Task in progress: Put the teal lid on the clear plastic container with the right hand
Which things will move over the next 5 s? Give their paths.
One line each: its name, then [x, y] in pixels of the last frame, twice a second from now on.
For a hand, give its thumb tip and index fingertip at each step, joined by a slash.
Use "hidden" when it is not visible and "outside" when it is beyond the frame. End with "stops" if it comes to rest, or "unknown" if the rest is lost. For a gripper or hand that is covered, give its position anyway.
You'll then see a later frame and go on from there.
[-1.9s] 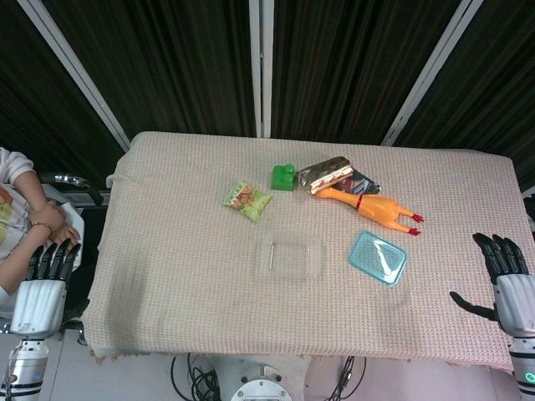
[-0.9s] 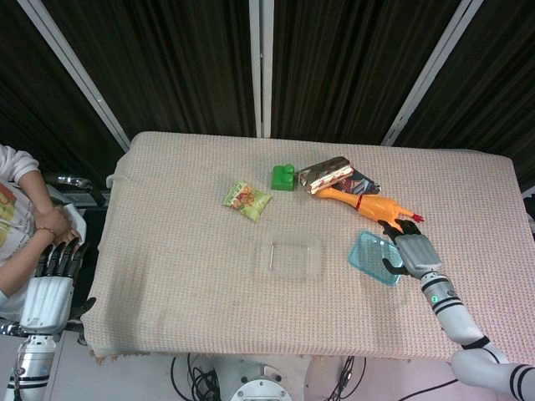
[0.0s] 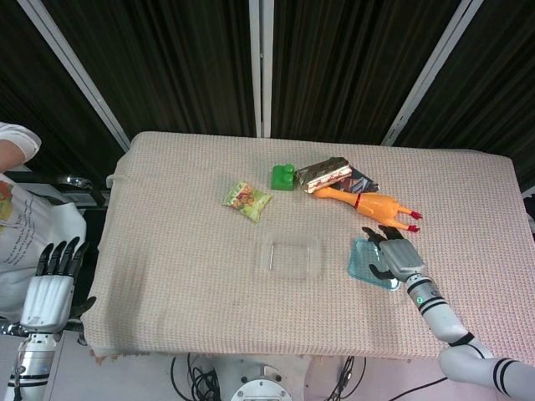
teal lid: [376, 264] [374, 266] [375, 264] [367, 270] [365, 272] [364, 271] [364, 270] [359, 261] [322, 248] [284, 253] [287, 253]
left robot hand: [95, 297]/[88, 243] [94, 298]/[87, 243] [93, 300]/[85, 244] [93, 301]/[84, 245] [93, 301]/[84, 245] [91, 302]/[83, 246] [91, 302]/[83, 246] [90, 302]/[83, 246] [89, 302]/[80, 246] [85, 304]/[75, 247] [84, 304]/[74, 247]
right robot hand: [369, 265]/[362, 227] [368, 274]/[358, 235] [371, 271]/[363, 233] [359, 281]/[348, 244] [369, 296]/[358, 246] [366, 296]/[355, 246] [361, 294]/[349, 244] [353, 286]/[345, 231] [318, 273]/[311, 217] [279, 278]/[273, 223] [282, 277]/[277, 224]

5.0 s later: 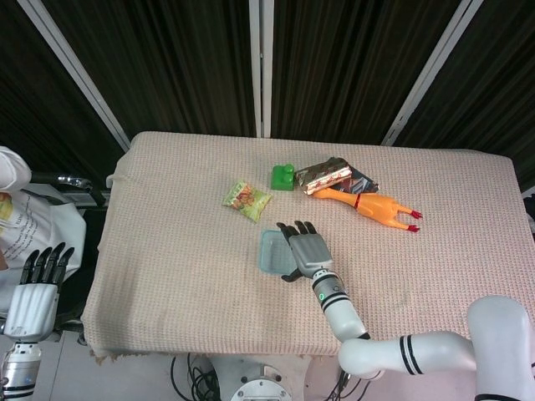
right robot hand: [282, 277]/[277, 224] [285, 277]/[281, 224] [284, 277]/[279, 224] [283, 278]/[278, 225] [283, 281]/[273, 227] [286, 293]/[268, 240] [308, 304]/[287, 251] [313, 305]/[292, 253] [310, 303]/[290, 251] [289, 291]/[267, 239] [280, 288]/[257, 236]

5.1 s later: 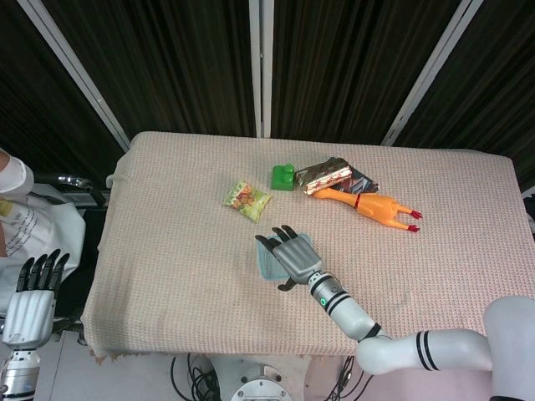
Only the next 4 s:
right robot hand: [278, 287]/[256, 236] [276, 289]/[252, 239] [278, 294]/[253, 244] [284, 313]/[255, 266] [285, 313]/[256, 266] [297, 292]/[276, 241] [304, 280]/[288, 228] [304, 280]/[289, 228] [339, 275]/[331, 219]

